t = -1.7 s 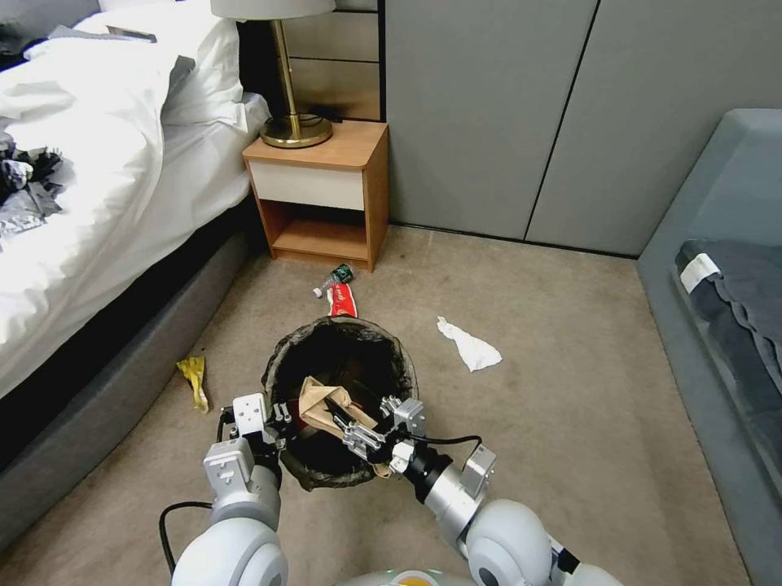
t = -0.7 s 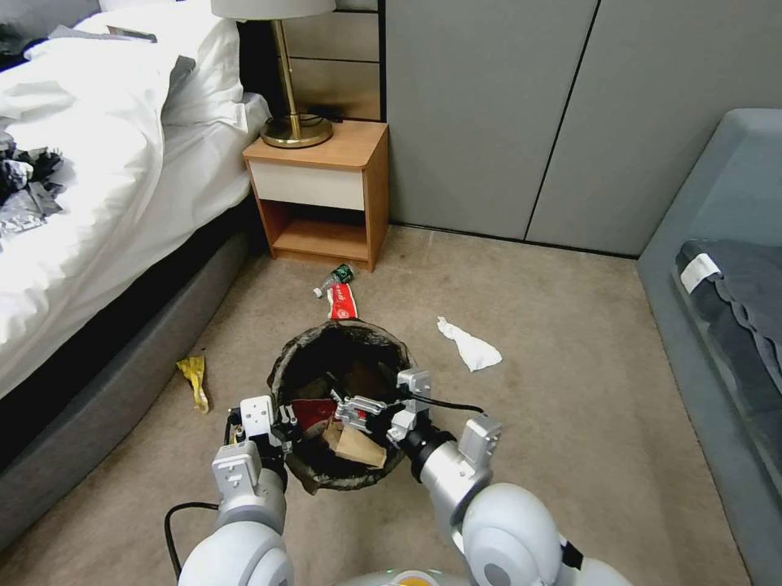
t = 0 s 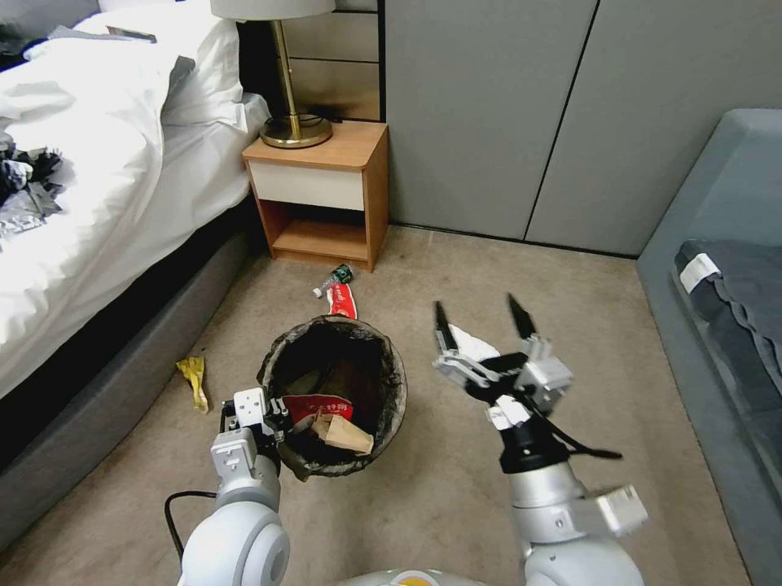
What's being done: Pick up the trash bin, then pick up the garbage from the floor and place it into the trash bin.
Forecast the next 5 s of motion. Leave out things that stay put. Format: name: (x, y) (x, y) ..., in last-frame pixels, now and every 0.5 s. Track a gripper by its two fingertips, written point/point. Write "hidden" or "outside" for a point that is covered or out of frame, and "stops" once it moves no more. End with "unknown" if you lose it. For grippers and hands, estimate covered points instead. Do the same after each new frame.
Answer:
white tissue: (472, 347) (472, 347) (472, 348) (475, 381) (481, 400) stops
robot's right gripper: (496, 294)/(429, 304) (566, 340)/(497, 340) (577, 349)/(510, 349) (578, 345)/(511, 344) (576, 334)/(507, 336) (541, 326)/(482, 332) (492, 355)/(448, 361) (500, 371)/(460, 377) (514, 389)/(475, 394) (514, 407)/(476, 410) (510, 412)/(489, 413)

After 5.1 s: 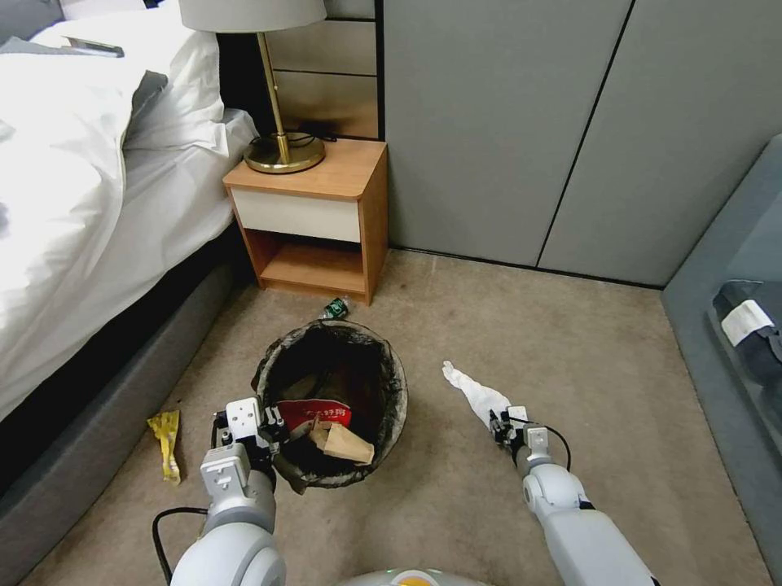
white tissue: (481, 398) (468, 364) (454, 329) (434, 312) (389, 366) (360, 399) (355, 402) (348, 402) (343, 400) (342, 394) (341, 392)
robot's right gripper: (508, 411)/(491, 412) (500, 409)/(500, 409) (493, 376)/(493, 376) (450, 303)/(450, 303) (390, 360)/(389, 360) (382, 393)/(382, 393) (377, 385)/(361, 403) (393, 364)/(350, 409) (492, 290)/(423, 320) (577, 318)/(508, 327) (572, 317)/(504, 327)

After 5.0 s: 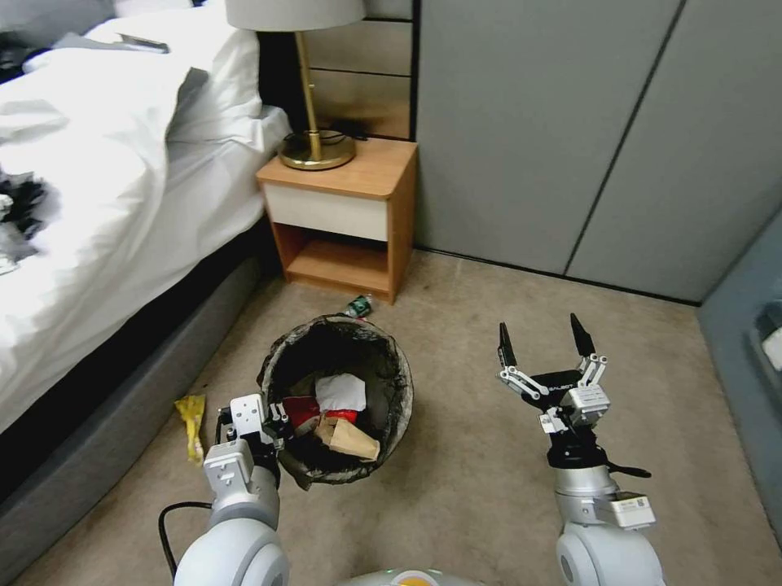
trash bin with black liner: (337, 399) (337, 400) (337, 400) (337, 398) (334, 392) (323, 388) (310, 394) (313, 396) (317, 399) stops
crumpled brown paper bag: (349, 438) (348, 441) (348, 440) (348, 439) (346, 432) (338, 426) (326, 433) (329, 434) (333, 435) (335, 439) (335, 442)
white tissue: (341, 392) (342, 394) (342, 393) (342, 391) (340, 385) (332, 382) (319, 392) (322, 394) (324, 397) stops
gold snack wrapper: hidden (271, 490) (343, 460) (392, 441) (400, 441) stops
small red candy wrapper: hidden (291, 537) (340, 514) (375, 498) (384, 497) stops
robot's left gripper: (270, 386)/(270, 386) (271, 387)/(271, 387) (269, 387)/(270, 387) (269, 385)/(269, 385) (269, 384)/(269, 384) (250, 366)/(251, 366) (241, 385)/(241, 385) (242, 388)/(242, 388) (248, 391)/(248, 391) stops
robot's right gripper: (572, 317)/(504, 327) (564, 319)/(497, 329) (558, 316)/(491, 329) (553, 316)/(486, 329) (553, 316)/(485, 329) (551, 317)/(484, 331) (500, 339)/(447, 362) (456, 376)/(431, 421) (409, 385)/(404, 431) (399, 402)/(401, 448) (404, 407)/(403, 452)

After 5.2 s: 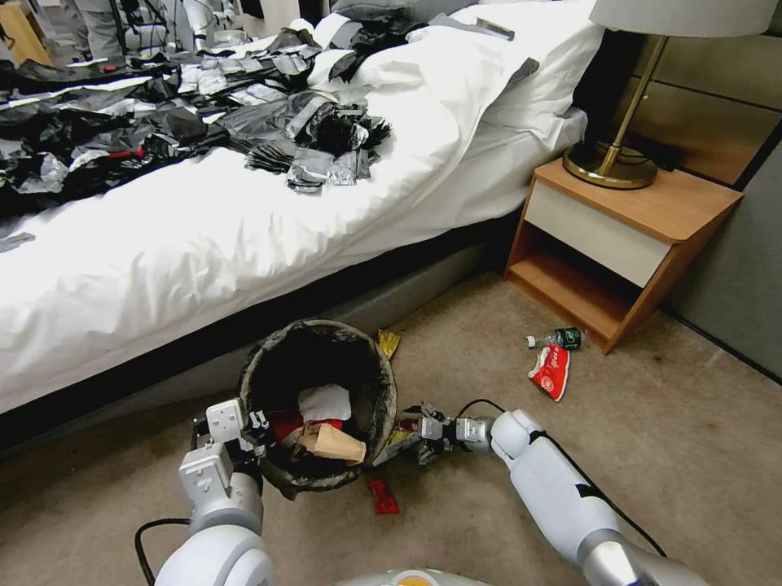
trash bin with black liner: (318, 405) (320, 410) (321, 410) (324, 407) (330, 412) (334, 416) (336, 414) (333, 415) (325, 416) (296, 408) (265, 404)
crumpled brown paper bag: (335, 443) (335, 448) (337, 448) (338, 445) (343, 450) (347, 454) (348, 453) (347, 455) (342, 456) (312, 446) (285, 438)
white tissue: (325, 403) (326, 407) (327, 406) (329, 402) (334, 410) (337, 414) hidden hidden (332, 407) (301, 399) (274, 395)
gold snack wrapper: (400, 441) (389, 438) (391, 403) (411, 339) (398, 270) (301, 371) (303, 390) (308, 403) (316, 424) (281, 421) (256, 416)
robot's left gripper: (249, 397)/(249, 397) (249, 401)/(249, 401) (251, 402)/(252, 402) (254, 395)/(254, 395) (262, 400)/(262, 400) (268, 402)/(269, 402) (269, 402)/(269, 402) (268, 401)/(268, 401) (262, 404)/(263, 404) (228, 399)/(228, 399) (187, 397)/(188, 397)
robot's right gripper: (405, 412)/(401, 451) (401, 427)/(397, 443) (401, 439)/(401, 440) (423, 357)/(423, 357) (426, 272)/(426, 273) (326, 370)/(325, 370) (317, 404)/(317, 404) (348, 384)/(326, 408) (366, 354)/(318, 405) (492, 289)/(429, 315) (523, 324)/(466, 336)

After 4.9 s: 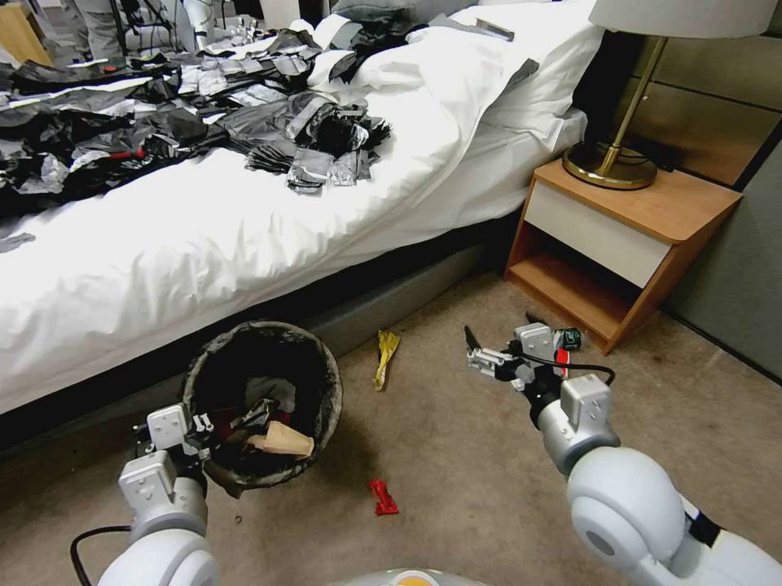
trash bin with black liner: (263, 405) (280, 394) (287, 398) (289, 400) (292, 401) (293, 403) stops
crumpled brown paper bag: (282, 439) (302, 427) (307, 432) (308, 433) (310, 434) (311, 436) stops
white tissue: (271, 396) (291, 388) (297, 393) (299, 395) (300, 398) (301, 399) stops
gold snack wrapper: (253, 418) (274, 407) (280, 411) (281, 413) (283, 415) (284, 416) stops
small red candy wrapper: (384, 497) (384, 497) (384, 497) (384, 497) (384, 497) (384, 497) (384, 497) (384, 496) (384, 493) (392, 480) (415, 428)
robot's left gripper: (192, 399)/(193, 399) (206, 392)/(206, 392) (219, 395)/(219, 395) (222, 393)/(222, 393) (225, 397)/(225, 397) (226, 399)/(227, 399) stops
robot's right gripper: (526, 314)/(468, 328) (469, 382)/(420, 394) (426, 414)/(380, 434) (416, 449)/(374, 472) (398, 462)/(357, 487) (396, 467)/(355, 492) (397, 482)/(357, 505) (396, 486)/(367, 503) (391, 492)/(384, 496) (390, 495)/(390, 495) (400, 456)/(400, 456)

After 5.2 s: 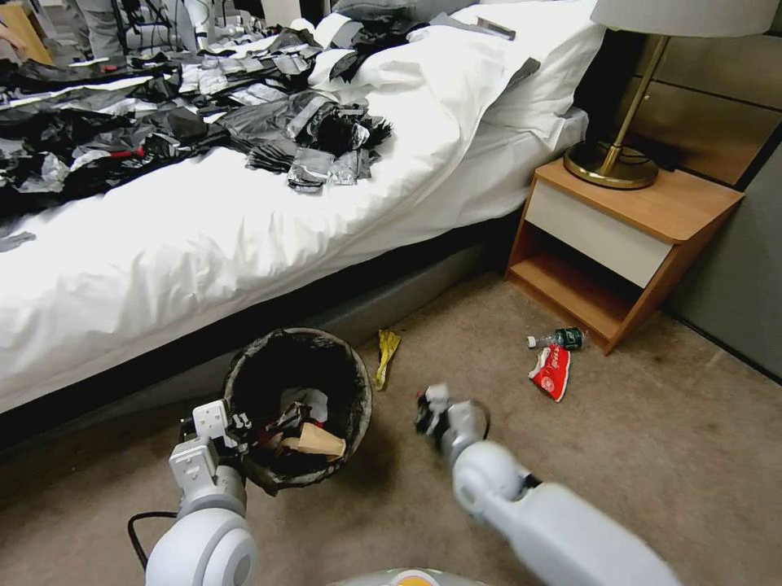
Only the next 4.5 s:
trash bin with black liner: (297, 408) (310, 425) (325, 431) (331, 433) (334, 432) (333, 433) (330, 435) (327, 435) (327, 430) (327, 428)
crumpled brown paper bag: (315, 442) (325, 458) (339, 466) (346, 469) (350, 468) (348, 468) (346, 468) stops
white tissue: (304, 405) (315, 423) (330, 430) (338, 431) (341, 430) (339, 431) (338, 433) (336, 433) (336, 425) (337, 421)
gold snack wrapper: (288, 421) (300, 435) (314, 442) (322, 443) (323, 440) (317, 441) (311, 443) (305, 443) (301, 438) (301, 436)
small red candy wrapper: (424, 407) (408, 300) (367, 342) (359, 372) (353, 437) (345, 450) (337, 448) (330, 446) stops
robot's left gripper: (232, 402)/(232, 402) (244, 415)/(244, 415) (259, 423)/(260, 423) (267, 423)/(267, 422) (270, 422)/(271, 422) (274, 420)/(274, 420) (272, 424)/(272, 424) (263, 428)/(264, 427) (263, 424)/(263, 424) (263, 416)/(263, 416)
robot's right gripper: (419, 401)/(419, 401) (425, 279)/(425, 279) (359, 329)/(359, 329) (356, 367)/(355, 367) (359, 375)/(338, 394) (367, 381)/(323, 426) (368, 336)/(320, 393) (468, 285)/(404, 320) (537, 334)/(471, 343) (539, 335)/(473, 345)

